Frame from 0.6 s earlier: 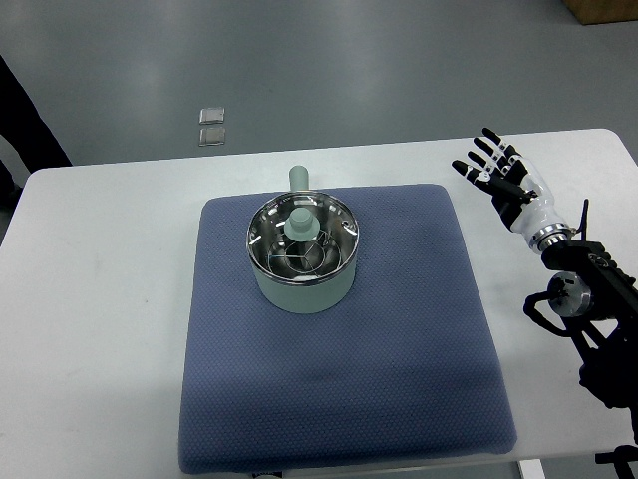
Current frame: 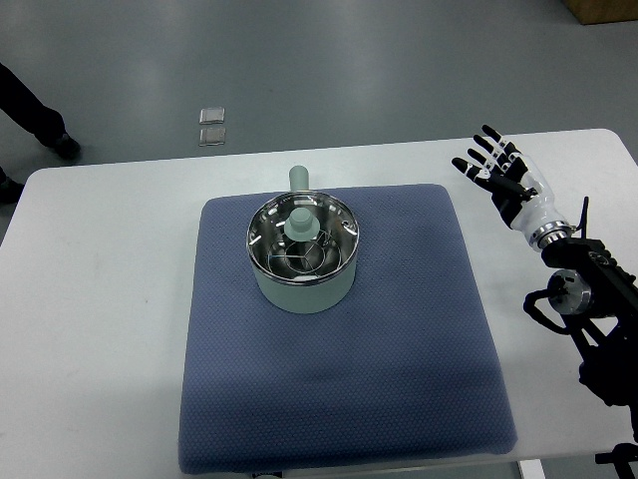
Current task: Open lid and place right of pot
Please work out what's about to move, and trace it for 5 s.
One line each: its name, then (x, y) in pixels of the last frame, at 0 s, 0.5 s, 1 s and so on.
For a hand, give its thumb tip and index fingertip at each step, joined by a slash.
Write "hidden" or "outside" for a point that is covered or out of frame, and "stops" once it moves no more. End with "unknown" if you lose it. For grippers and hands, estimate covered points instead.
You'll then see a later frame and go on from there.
white and black robot hand: (469, 173)/(484, 127) (467, 165)/(480, 116) (465, 158)/(476, 105) (417, 113)/(422, 29) (341, 144)/(286, 57) (321, 175)/(260, 112) (316, 200)/(264, 167) (312, 220)/(269, 211) (314, 220)/(276, 212) (316, 220)/(282, 214) (313, 225)/(282, 219)

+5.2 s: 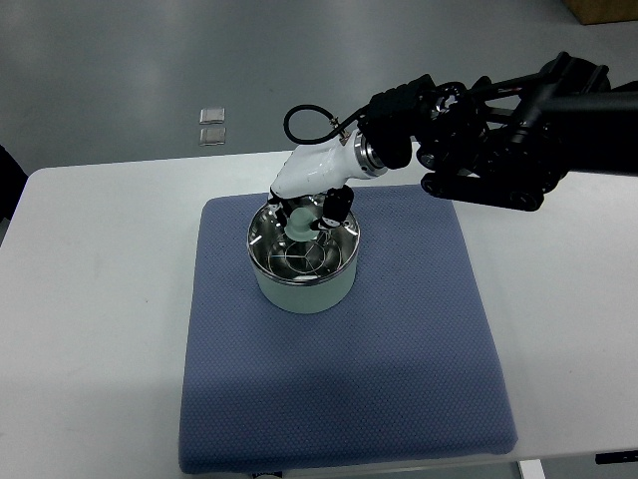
glass lid with green knob: (303, 237) (303, 237) (303, 236) (303, 230) (308, 194) (363, 211) (419, 228) (425, 243) (421, 254) stops
white and black robot hand: (312, 227)/(282, 222) (312, 226)/(286, 224) (310, 225)/(285, 224) (310, 217)/(285, 217) (318, 181)/(291, 180) (373, 199)/(348, 195) (429, 218)/(404, 210) (443, 238)/(403, 216) (445, 243)/(390, 204) (442, 186)/(405, 127) (439, 138)/(447, 65)

